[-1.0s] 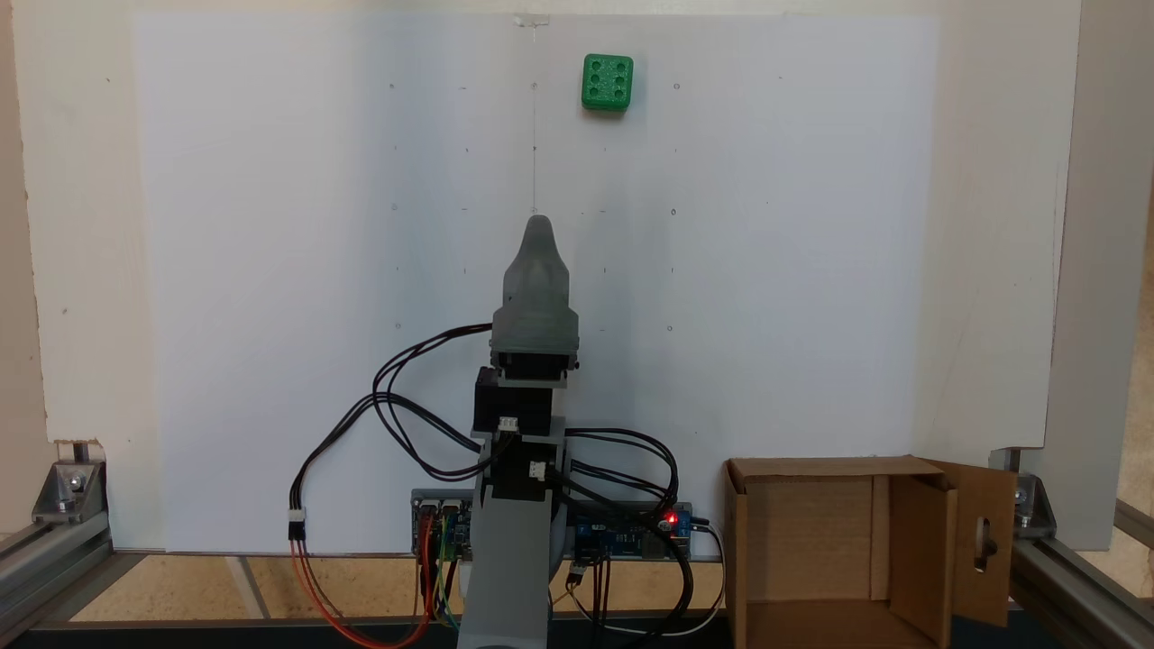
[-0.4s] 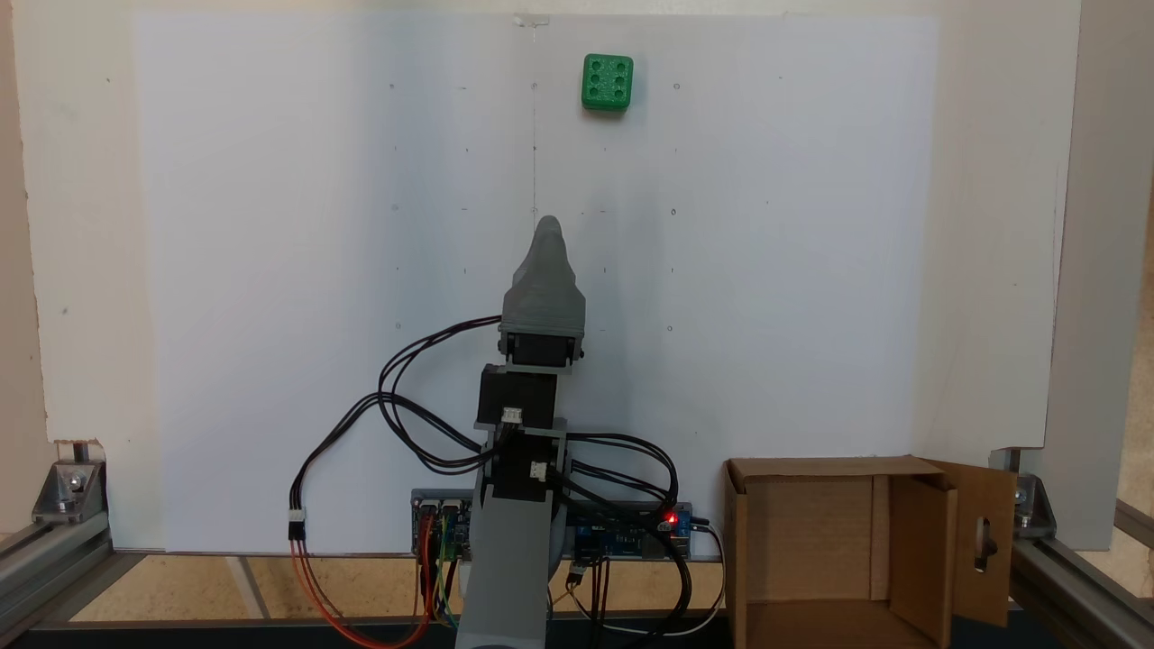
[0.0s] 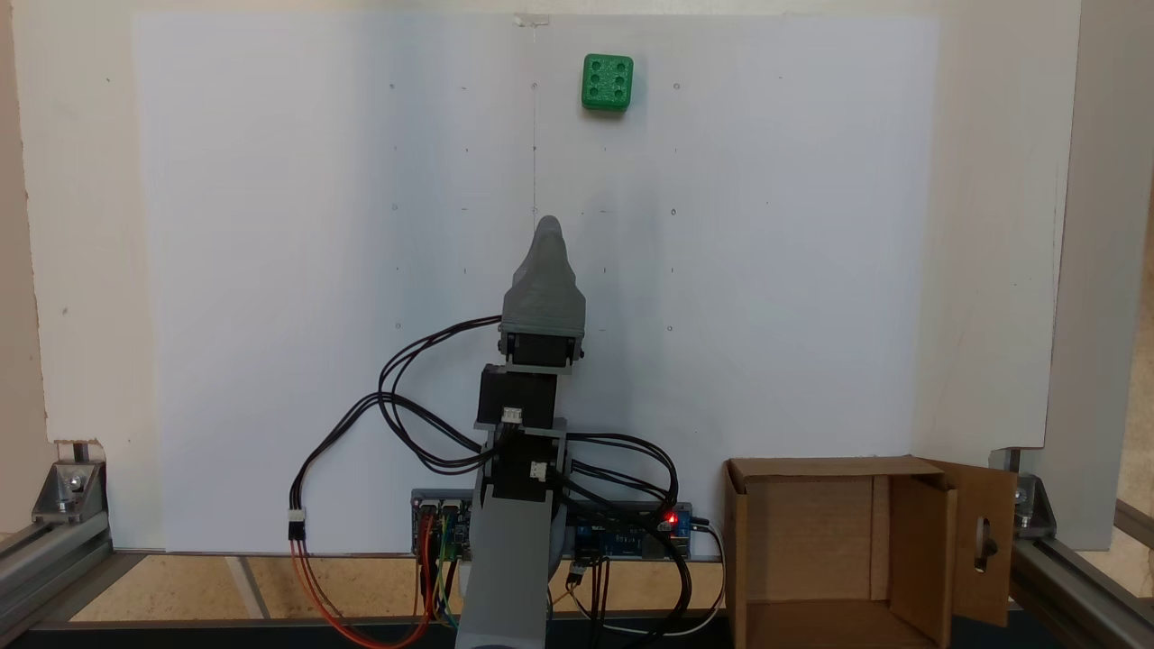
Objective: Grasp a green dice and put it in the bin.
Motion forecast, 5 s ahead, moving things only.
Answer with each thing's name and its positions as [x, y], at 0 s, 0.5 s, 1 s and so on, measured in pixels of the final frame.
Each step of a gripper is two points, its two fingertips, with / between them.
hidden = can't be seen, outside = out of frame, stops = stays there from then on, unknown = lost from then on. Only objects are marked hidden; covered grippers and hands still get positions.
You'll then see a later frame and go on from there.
gripper: [546, 242]/[545, 234] [546, 240]/[545, 233] [554, 145]/[549, 174] [587, 64]/[571, 144] [590, 112]/[583, 197] [608, 40]/[601, 127] [590, 38]/[586, 123] [598, 24]/[590, 110] [604, 7]/[595, 90] [606, 8]/[597, 88] [618, 5]/[608, 83]

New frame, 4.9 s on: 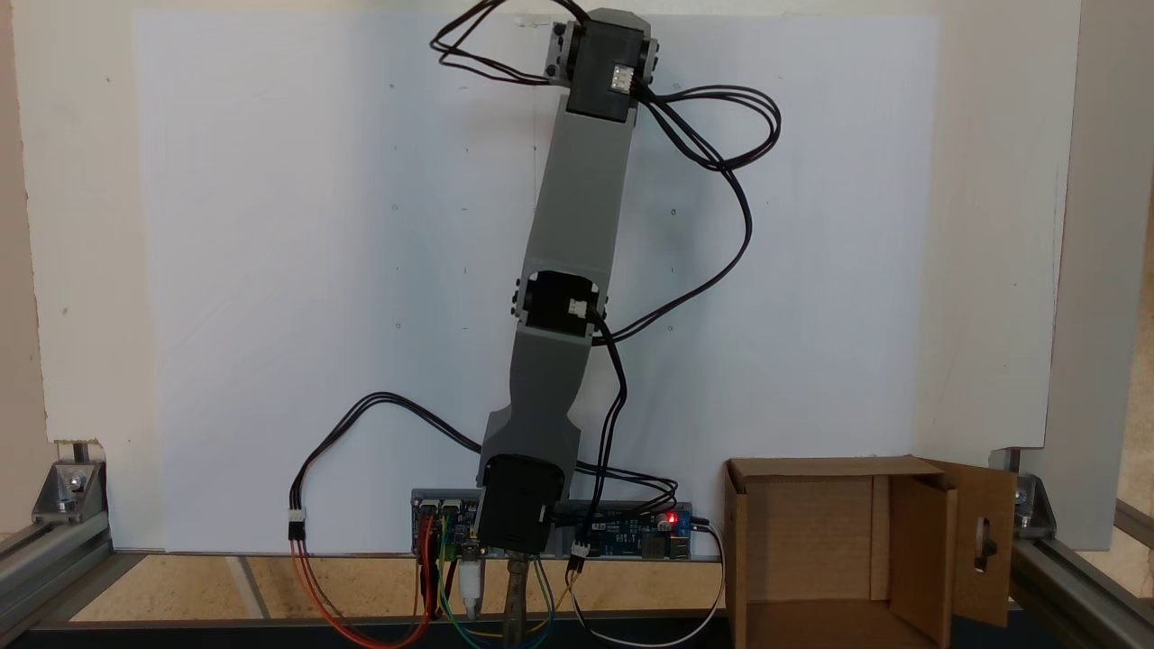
gripper: [615, 6]/[605, 84] [622, 20]/[612, 85] [614, 61]/[609, 98] [575, 125]/[572, 166] [728, 246]/[704, 279] [898, 553]/[852, 556] [910, 573]/[869, 575] [955, 574]/[873, 576] [855, 268]/[779, 304] [461, 154]/[477, 205] [513, 147]/[519, 179]

